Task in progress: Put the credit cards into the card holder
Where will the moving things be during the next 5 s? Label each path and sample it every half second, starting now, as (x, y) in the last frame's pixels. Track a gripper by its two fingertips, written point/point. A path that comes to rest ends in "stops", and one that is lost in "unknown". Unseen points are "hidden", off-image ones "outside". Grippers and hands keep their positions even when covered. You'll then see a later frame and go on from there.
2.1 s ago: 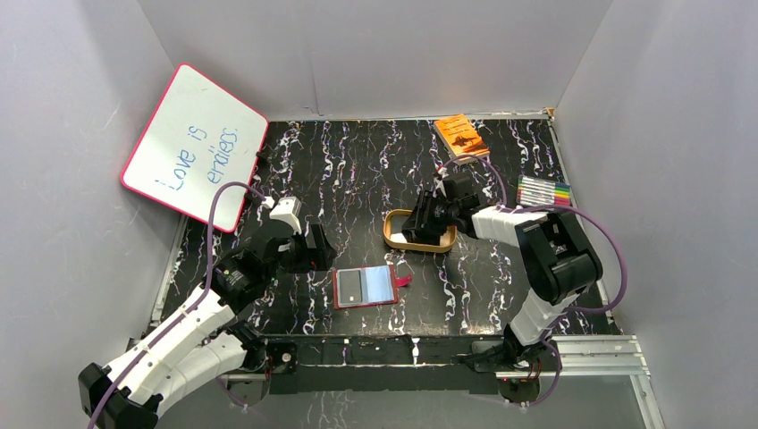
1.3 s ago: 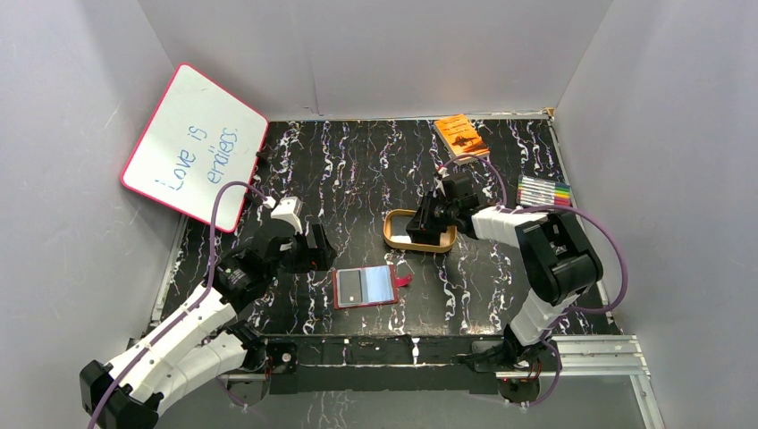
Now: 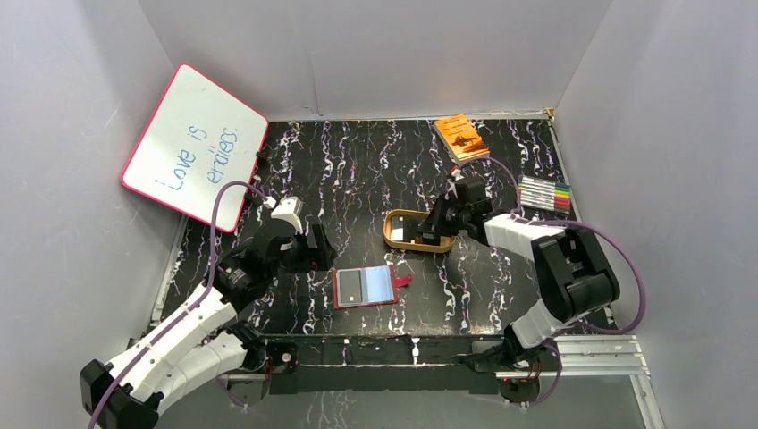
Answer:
black credit card: (426, 232) (423, 223) (412, 219) (398, 229) (403, 264) (404, 279) (400, 282) (403, 288) (401, 292) stops
robot's left gripper: (308, 253)/(335, 253) (308, 253)/(335, 253) (305, 252)/(333, 251) (305, 251)/(333, 251) (328, 270)/(352, 267) (346, 273)/(368, 269) (367, 271)/(383, 270) (366, 278)/(376, 277) (369, 278)/(369, 278) stops
robot's right gripper: (421, 228)/(422, 229) (428, 223)/(428, 223) (422, 216)/(422, 216) (414, 221)/(414, 221) (418, 272)/(418, 272) (405, 271)/(405, 271) (408, 273)/(408, 273) (410, 286)/(410, 286) (411, 289)/(411, 289) (411, 290)/(411, 290) (404, 290)/(404, 290)

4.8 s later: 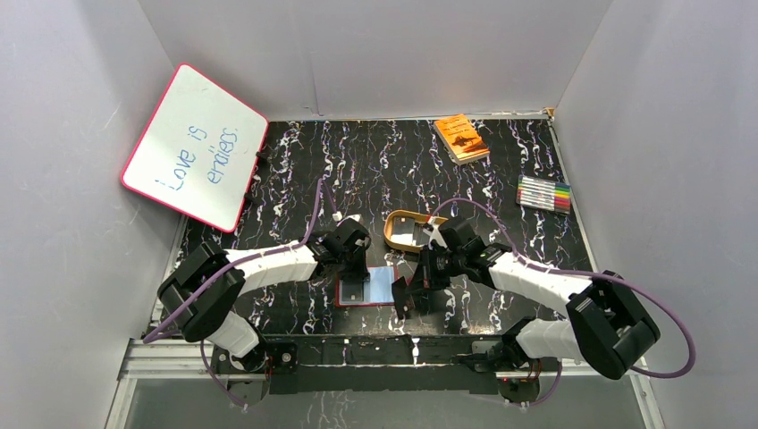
black credit card: (400, 296) (396, 295) (392, 296) (384, 295) (370, 294) (363, 297) (365, 285) (362, 290) (359, 288) stops
robot's left gripper: (369, 278)/(369, 278) (367, 277)/(376, 276) (360, 272)/(383, 271) (344, 265)/(368, 261) (317, 284)/(339, 278) (322, 283)/(341, 278) (317, 290)/(327, 287) (312, 295)/(319, 292) (316, 291)/(322, 289) (320, 290)/(326, 288) (323, 290)/(327, 288)
robot's right gripper: (408, 290)/(408, 290) (402, 288)/(402, 288) (398, 288)/(398, 288) (390, 287)/(390, 287) (374, 287)/(374, 287) (369, 289)/(369, 289) (371, 278)/(371, 278) stops

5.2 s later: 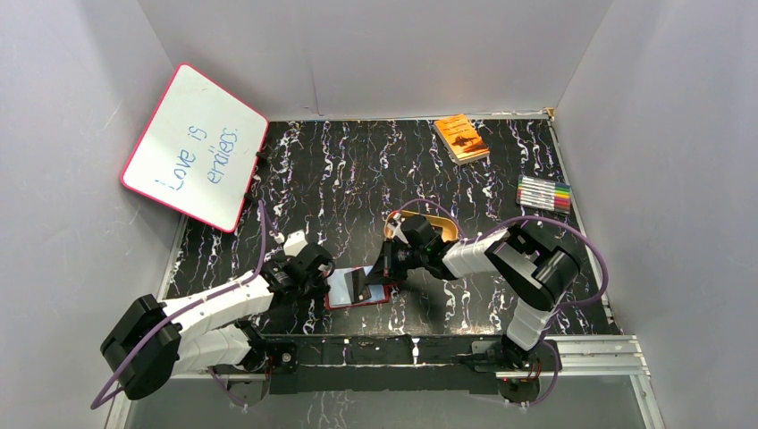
robot's left gripper: (323, 290)/(327, 288) (323, 290)/(327, 288) (325, 289)/(329, 288) (329, 289)/(332, 287) (332, 289)/(334, 288) (332, 290)/(335, 288) (334, 291)/(336, 290) (335, 292)/(336, 291) (310, 292)/(335, 281) (306, 279)/(332, 272) (305, 278)/(331, 271)
robot's right gripper: (366, 281)/(366, 281) (367, 279)/(367, 279) (364, 282)/(364, 282) (363, 281)/(363, 281) (361, 282)/(361, 282) (361, 283)/(368, 286) (358, 283)/(366, 286) (354, 283)/(364, 286) (365, 254)/(386, 255) (414, 220)/(430, 225) (408, 226)/(422, 230)

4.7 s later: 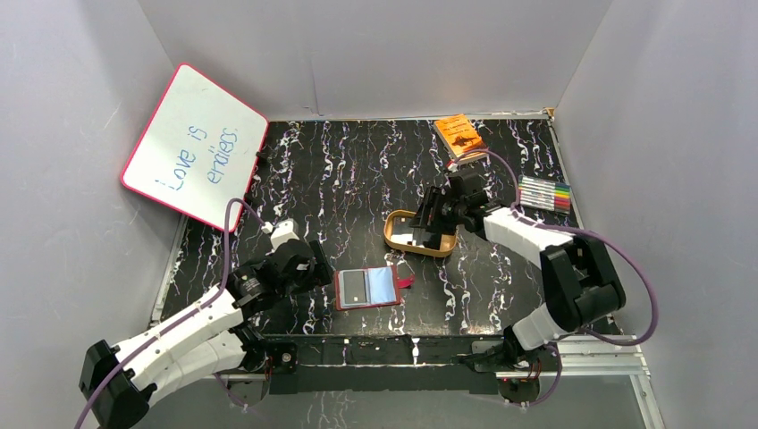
robot's left gripper: (305, 279)/(332, 272) (305, 278)/(331, 271) (305, 279)/(331, 272) (305, 279)/(331, 273) (305, 280)/(331, 273) (305, 281)/(332, 274) (305, 281)/(332, 274) (305, 282)/(331, 275) (303, 270)/(330, 263) (320, 267)/(346, 262) (351, 274)/(375, 271)
robot's right gripper: (411, 223)/(428, 228) (408, 229)/(421, 233) (410, 230)/(417, 233) (409, 230)/(419, 235) (409, 230)/(418, 233) (411, 231)/(415, 232) (417, 232)/(418, 233) (423, 229)/(423, 229) (425, 218)/(425, 218) (425, 230)/(425, 230) (421, 284)/(421, 284)

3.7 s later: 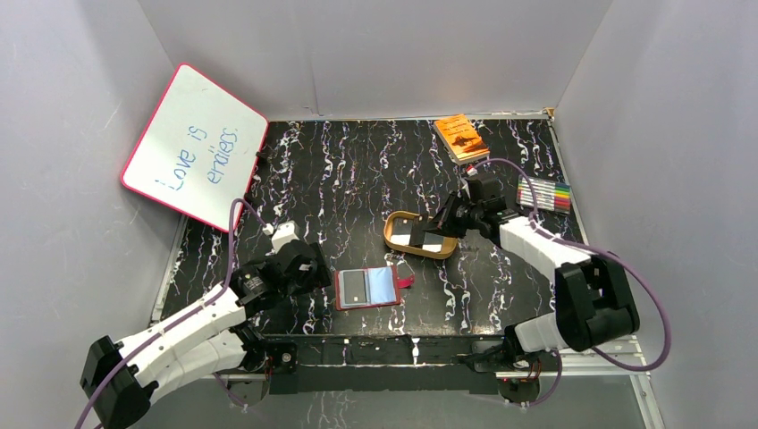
black credit card: (418, 233) (418, 239) (418, 245) (418, 251) (419, 257) (419, 263) (419, 269) (419, 275) (419, 281) (419, 287) (418, 290)
robot's left gripper: (304, 282)/(330, 275) (303, 267)/(329, 259) (331, 267)/(355, 263) (355, 273)/(379, 270) (373, 272)/(392, 270) (374, 279)/(383, 278) (369, 277)/(388, 276) (369, 268)/(393, 270) (365, 282)/(385, 289) (375, 283)/(382, 286) (378, 285)/(378, 285)
robot's right gripper: (425, 228)/(425, 228) (424, 218)/(424, 218) (425, 249)/(425, 249) (418, 285)/(418, 285) (418, 285)/(418, 285) (416, 289)/(416, 289) (415, 289)/(415, 289) (423, 279)/(423, 279) (426, 282)/(426, 282) stops

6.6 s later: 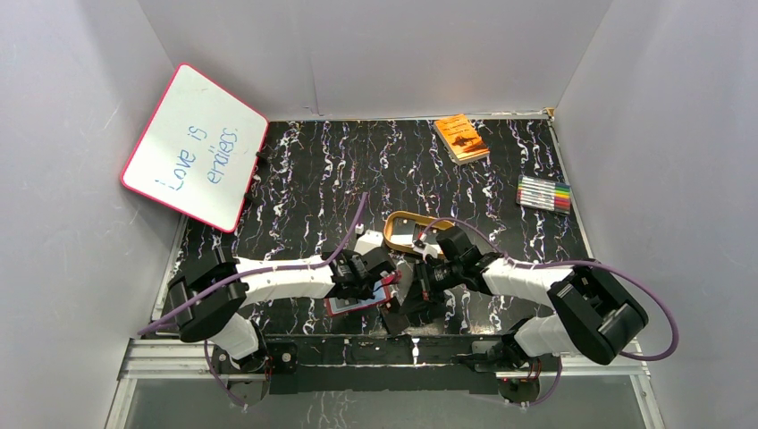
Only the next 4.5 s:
black credit card: (392, 315) (390, 315) (387, 313) (383, 308) (380, 305) (380, 302) (373, 299) (367, 294) (369, 291) (374, 287)
robot's left gripper: (364, 289)/(364, 289) (364, 289)/(364, 289) (364, 289)/(364, 289) (363, 290)/(363, 290) (363, 280)/(367, 280) (333, 287)/(339, 287) (311, 303)/(315, 302) (316, 301)/(319, 300) (326, 296)/(329, 296) (327, 295)/(330, 295)
robot's right gripper: (400, 310)/(400, 310) (398, 308)/(398, 308) (396, 304)/(396, 304) (391, 299)/(391, 299) (388, 295)/(388, 295) (387, 295)/(387, 295) (376, 293)/(376, 293) (370, 289)/(370, 289) (373, 284)/(373, 284) (378, 280)/(378, 280)

